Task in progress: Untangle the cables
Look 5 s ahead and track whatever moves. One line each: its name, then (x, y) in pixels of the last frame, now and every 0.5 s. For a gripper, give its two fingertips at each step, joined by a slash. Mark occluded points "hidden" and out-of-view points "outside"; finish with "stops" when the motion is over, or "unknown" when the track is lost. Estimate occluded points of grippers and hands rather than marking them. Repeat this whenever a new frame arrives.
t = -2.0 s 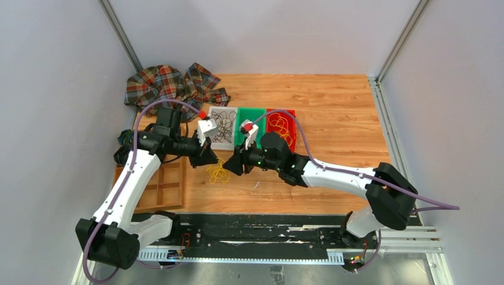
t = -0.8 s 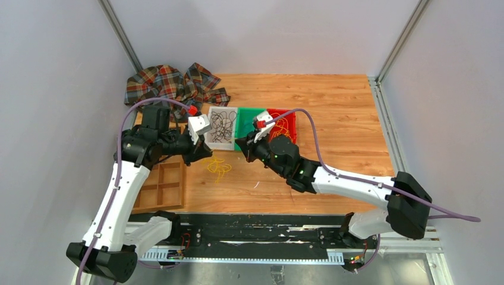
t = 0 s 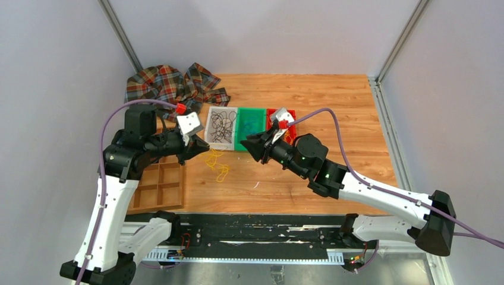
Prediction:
robot's left gripper: (210, 147)/(210, 148) (213, 148)/(214, 149) (213, 151)/(213, 152) (212, 147)/(216, 160) (214, 152)/(214, 154) (215, 158)/(215, 158) (215, 158)/(215, 158) (215, 155)/(215, 155) (214, 155)/(214, 155) (212, 152)/(212, 152) (208, 143)/(208, 144)
robot's right gripper: (240, 141)/(245, 137) (225, 157)/(231, 147) (224, 153)/(225, 152) (220, 152)/(220, 152) (218, 157)/(218, 157) (238, 144)/(246, 134) (219, 162)/(225, 147) (209, 170)/(211, 155) (202, 155)/(205, 148) (205, 157)/(207, 154) (217, 166)/(218, 164)

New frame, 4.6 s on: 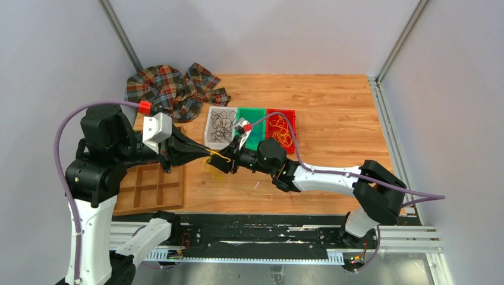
yellow cable: (214, 164) (211, 160) (208, 157) (207, 156) (208, 161) (207, 157) (207, 152) (223, 135) (254, 107) (276, 120) (277, 125)
robot's left gripper: (211, 151)/(211, 151) (205, 139)/(205, 139) (197, 122)/(197, 122) (195, 114)/(195, 114) (194, 112)/(194, 112) (193, 112)/(193, 112) (192, 113)/(192, 113) (192, 115)/(192, 115) (238, 91)/(238, 91) (260, 79)/(260, 79) (265, 74)/(265, 74)
robot's right gripper: (207, 160)/(209, 157) (221, 169)/(223, 167) (225, 177)/(233, 169) (221, 176)/(229, 166) (212, 197)/(216, 178) (206, 191)/(210, 176) (221, 189)/(228, 170) (213, 171)/(213, 170) (258, 122)/(259, 121) (275, 113)/(275, 113) (275, 127)/(290, 122)

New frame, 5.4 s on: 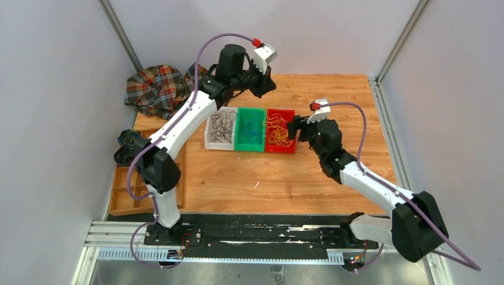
yellow cable: (276, 128) (279, 130) (279, 131) (279, 136) (280, 136) (280, 137) (280, 135) stops
robot's left gripper: (276, 87)/(276, 87) (287, 94)/(287, 94) (282, 110)/(282, 110) (282, 121)/(282, 121) (286, 127)/(286, 127) (282, 125)/(285, 134) (284, 109)/(291, 129) (211, 106)/(228, 119) (166, 139)/(187, 139) (173, 142)/(192, 142) (179, 135)/(200, 139)
robot's right gripper: (288, 123)/(305, 120) (308, 125)/(324, 125) (313, 122)/(329, 124) (312, 117)/(328, 120) (317, 122)/(332, 125) (318, 123)/(332, 126) (318, 123)/(335, 127) (331, 125)/(351, 132) (361, 138)/(379, 151) (356, 149)/(374, 158) (337, 147)/(358, 150)

